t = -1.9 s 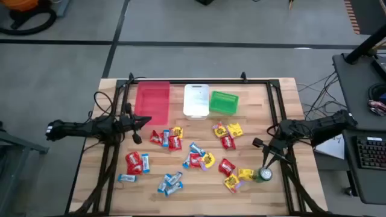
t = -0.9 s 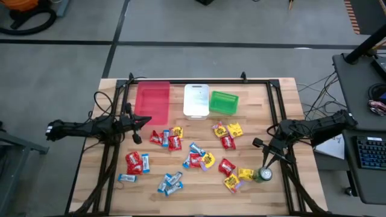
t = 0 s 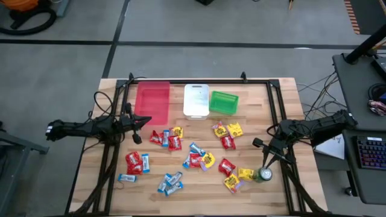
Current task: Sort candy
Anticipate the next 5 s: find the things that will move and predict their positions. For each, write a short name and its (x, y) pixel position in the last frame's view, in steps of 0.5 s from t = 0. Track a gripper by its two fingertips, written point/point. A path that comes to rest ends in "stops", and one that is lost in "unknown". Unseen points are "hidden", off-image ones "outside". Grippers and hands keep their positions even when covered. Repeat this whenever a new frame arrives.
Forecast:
robot's left gripper: (152, 118)/(152, 118) (152, 118)/(152, 118) (152, 118)/(152, 118) (149, 116)/(149, 116) (155, 115)/(155, 115) (167, 126)/(167, 126) (171, 129)/(171, 129) (172, 133)/(172, 133) (172, 131)/(172, 131) stops
robot's right gripper: (264, 169)/(263, 168) (260, 167)/(258, 165) (260, 166)/(258, 165) (259, 166)/(258, 165) (243, 124)/(243, 123) (242, 123)/(242, 123) (234, 122)/(235, 121) (227, 128)/(228, 127) (216, 133)/(221, 129) (214, 135)/(220, 130) (216, 133)/(217, 132)

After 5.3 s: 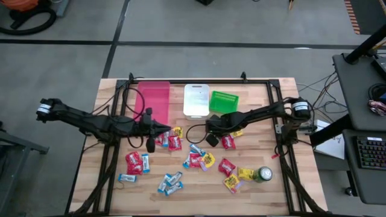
robot's left gripper: (170, 129)/(170, 129) (168, 129)/(168, 129) (166, 129)/(166, 129) (166, 129)/(166, 129) (163, 143)/(163, 143) (153, 165)/(153, 165) (145, 162)/(146, 163) (142, 159)/(148, 162) (146, 161)/(148, 163) (155, 160)/(156, 160) (152, 111)/(152, 111)
robot's right gripper: (216, 132)/(216, 132) (202, 123)/(202, 123) (193, 97)/(193, 97) (193, 95)/(195, 92) (192, 112)/(194, 108) (200, 130)/(201, 125) (201, 133)/(202, 128) (201, 133)/(202, 128) (201, 133)/(202, 128) (204, 138)/(204, 133) (204, 136)/(205, 131)

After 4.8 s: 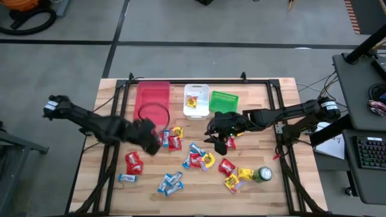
robot's left gripper: (156, 134)/(156, 134) (150, 98)/(150, 98) (156, 102)/(157, 103) (158, 103)/(159, 103) (157, 102)/(159, 103) (158, 105)/(161, 107) (156, 105)/(157, 106) (167, 117)/(168, 119) (171, 125)/(171, 128) (172, 127)/(173, 129) (174, 129)/(175, 132)
robot's right gripper: (204, 140)/(205, 135) (204, 136)/(205, 131) (204, 135)/(205, 130) (204, 135)/(205, 130) (204, 135)/(206, 130) (205, 135)/(206, 130) (215, 137)/(218, 133) (225, 144)/(229, 140) (227, 148)/(230, 144) (227, 146)/(227, 146) (222, 139)/(222, 139)

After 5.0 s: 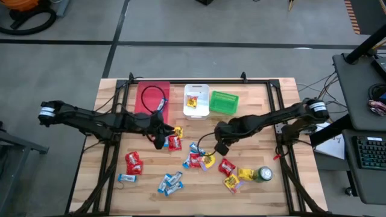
red candy packet: (133, 159) (133, 159) (133, 159) (133, 159) (133, 159) hidden hidden hidden hidden (180, 153) (181, 156)
robot's left gripper: (174, 129)/(175, 132) (176, 129)/(176, 131) (175, 129)/(176, 131) (167, 145)/(169, 147) (143, 162)/(146, 164) (134, 158)/(138, 161) (134, 158)/(139, 162) (137, 159)/(138, 159) (148, 158)/(148, 158) (178, 161)/(178, 161) (182, 152)/(182, 152)
robot's right gripper: (222, 139)/(222, 139) (225, 104)/(225, 104) (223, 102)/(226, 100) (219, 111)/(221, 109) (212, 117)/(214, 114) (212, 118)/(214, 115) (212, 118)/(214, 115) (212, 118)/(214, 115) (211, 120)/(212, 118) (198, 147)/(198, 143) (192, 152)/(191, 145)

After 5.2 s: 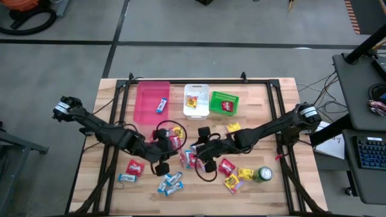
red candy packet: (182, 158) (183, 159) (183, 158) (183, 158) (183, 158) hidden hidden hidden hidden (219, 103) hidden
robot's left gripper: (177, 153)/(177, 153) (169, 156)/(170, 158) (168, 156)/(169, 161) (167, 157)/(169, 162) (167, 156)/(169, 161) (167, 156)/(169, 161) (162, 152)/(163, 157) (162, 150)/(163, 155) (162, 150)/(163, 155) (161, 152)/(162, 156) (150, 160)/(153, 164)
robot's right gripper: (193, 155)/(191, 147) (190, 157)/(189, 149) (185, 158)/(181, 151) (184, 160)/(179, 154) (182, 160)/(180, 157) (181, 158)/(181, 158) (194, 126)/(194, 126) (221, 95)/(221, 95) (220, 99)/(221, 99) (220, 97)/(223, 94) (210, 118)/(212, 114)

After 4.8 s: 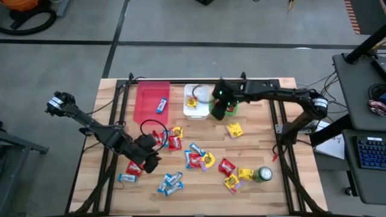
blue candy bar: (175, 178) (175, 178) (175, 178) (174, 178) (168, 178) (164, 177) stops
robot's left gripper: (158, 155)/(160, 159) (146, 169)/(149, 173) (159, 174)/(163, 180) (162, 176)/(167, 183) (156, 172)/(158, 176) (151, 172)/(153, 174) (150, 179)/(154, 183) (151, 178)/(154, 182) (150, 178)/(151, 178) (150, 165)/(150, 165) (155, 119)/(155, 119)
robot's right gripper: (214, 109)/(216, 105) (206, 127)/(208, 122) (207, 136)/(208, 130) (209, 143)/(210, 137) (210, 146)/(210, 141) (209, 146)/(210, 141) (209, 145)/(209, 140) (209, 145)/(209, 140) (209, 145)/(209, 140) (208, 145)/(209, 140) (205, 144)/(206, 138)

